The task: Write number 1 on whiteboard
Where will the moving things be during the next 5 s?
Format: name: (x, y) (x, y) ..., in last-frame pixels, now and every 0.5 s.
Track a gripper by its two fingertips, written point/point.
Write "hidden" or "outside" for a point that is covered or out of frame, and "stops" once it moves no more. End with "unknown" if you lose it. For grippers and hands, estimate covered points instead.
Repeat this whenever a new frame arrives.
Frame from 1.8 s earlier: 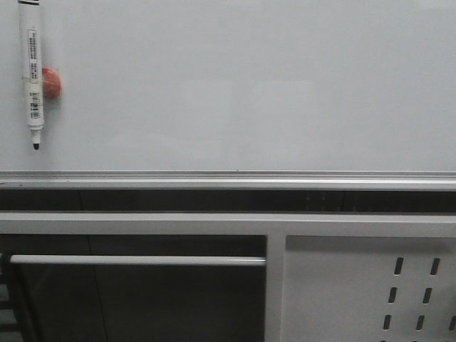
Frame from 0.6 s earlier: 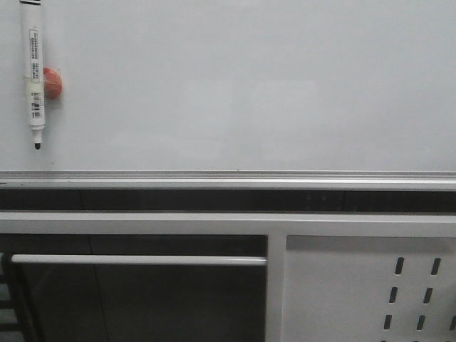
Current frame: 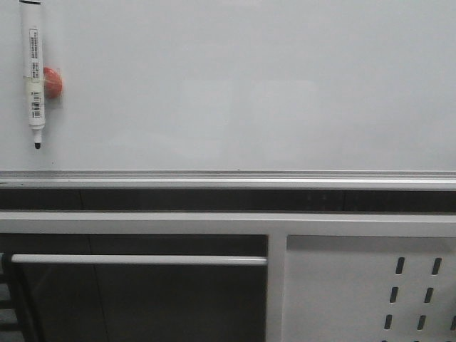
white marker with red magnet: (33, 73) (33, 73) (33, 73) (33, 73) (33, 73) (33, 73) (33, 73) (33, 73) (33, 73) (33, 73) (65, 111)
left gripper: outside outside outside outside outside outside (46, 80)/(14, 77) (54, 104)/(21, 101) (60, 135)/(28, 132) (60, 120)/(30, 118) (78, 161)/(54, 154)

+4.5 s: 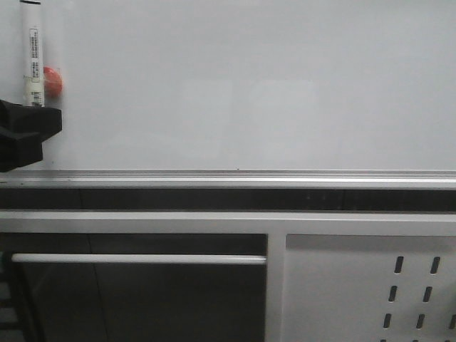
white marker with red magnet: (33, 73) (65, 111) (96, 148) (127, 185) (140, 213) (159, 233) (176, 214) (197, 175) (203, 154) (207, 149) (216, 144)
left gripper: (60, 120)/(30, 118) (78, 161)/(54, 154) (97, 201)/(79, 189) (115, 242)/(103, 224) (123, 262)/(111, 240) (134, 275)/(124, 253) (154, 257)/(145, 233) (177, 221)/(167, 197) (184, 200)/(172, 175) (184, 196)/(174, 170) (204, 192)/(178, 139)
right gripper: outside outside outside (410, 71)/(455, 80) (311, 108)/(377, 116) (217, 128)/(282, 139) (190, 120)/(257, 134) (183, 132)/(251, 145) (189, 132)/(241, 143) (202, 131)/(236, 139) (214, 130)/(240, 134)

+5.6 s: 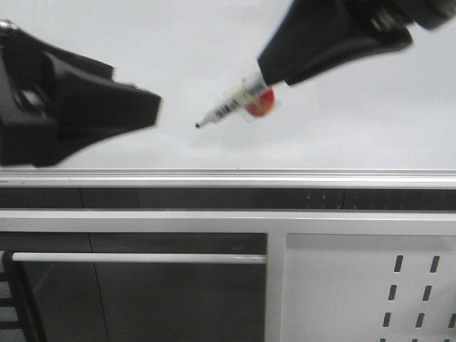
white marker with red magnet: (259, 86) (274, 102) (320, 107) (328, 53) (324, 32) (326, 33) (318, 91) (319, 112) (328, 117) (325, 143) (304, 157)
left gripper: (158, 109)/(113, 80) (92, 73)/(75, 68) (81, 65)/(66, 61) (88, 76)/(73, 71) (94, 64)/(77, 61) (95, 54)/(78, 50) (94, 46)/(77, 43) (95, 44)/(78, 41) (107, 61)/(89, 53) (137, 133)/(122, 103) (156, 178)/(144, 131)
right gripper: (264, 73)/(285, 76) (285, 101)/(299, 102) (334, 111)/(342, 108) (343, 58)/(351, 54) (333, 37)/(341, 33) (334, 38)/(342, 33) (322, 97)/(330, 91) (324, 117)/(333, 111) (345, 121)/(354, 116) (341, 141)/(352, 138) (319, 151)/(333, 151)

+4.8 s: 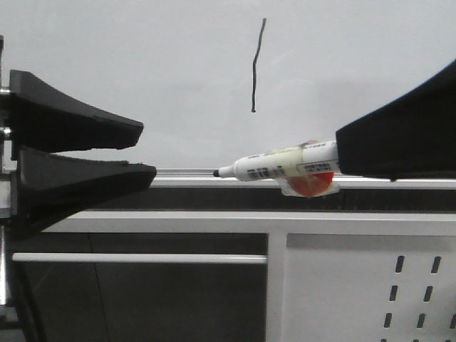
white marker with red magnet: (323, 157) (278, 157) (233, 156) (203, 153) (194, 147) (193, 133) (188, 112) (155, 54) (131, 73) (139, 77) (143, 40)
left gripper: (154, 175)/(141, 133) (158, 182)/(148, 130) (163, 189)/(155, 128) (165, 192)/(160, 126) (166, 191)/(160, 125) (165, 170)/(161, 138) (161, 153)/(154, 124) (141, 104)/(125, 85) (130, 125)/(111, 114) (140, 128)/(121, 122) (149, 90)/(129, 86)
right gripper: (339, 152)/(351, 150) (291, 149)/(309, 151) (242, 146)/(266, 152) (210, 141)/(238, 150) (203, 133)/(232, 142) (201, 121)/(229, 131) (187, 89)/(244, 110) (208, 21)/(294, 39) (287, 40)/(327, 38) (320, 96)/(338, 93) (325, 116)/(343, 114)

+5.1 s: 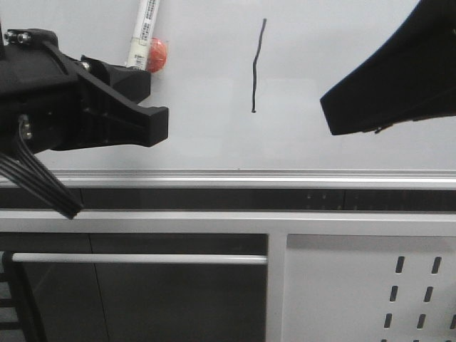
white marker with red magnet: (144, 34) (87, 19) (90, 16) (95, 16) (94, 17) (94, 19) stops
left gripper: (150, 84)/(130, 80) (100, 68)/(77, 64) (107, 62)/(84, 59) (116, 62)/(91, 59) (115, 63)/(90, 60) (123, 64)/(88, 57) (133, 65)/(86, 52) outside outside outside (14, 102)/(0, 96)
right gripper: (326, 117)/(343, 115) (328, 124)/(345, 121) (328, 125)/(345, 122) (328, 125)/(346, 123) (328, 125)/(346, 123) (329, 125)/(346, 122) (330, 124)/(347, 121) (332, 126)/(348, 121) (335, 129)/(349, 120) (336, 131)/(349, 120) (337, 132)/(350, 122)

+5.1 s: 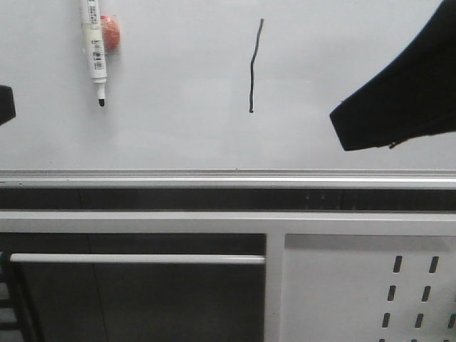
right gripper: (337, 133)/(351, 122) (337, 133)/(351, 122) (331, 94)/(346, 88) outside outside outside outside outside outside outside outside

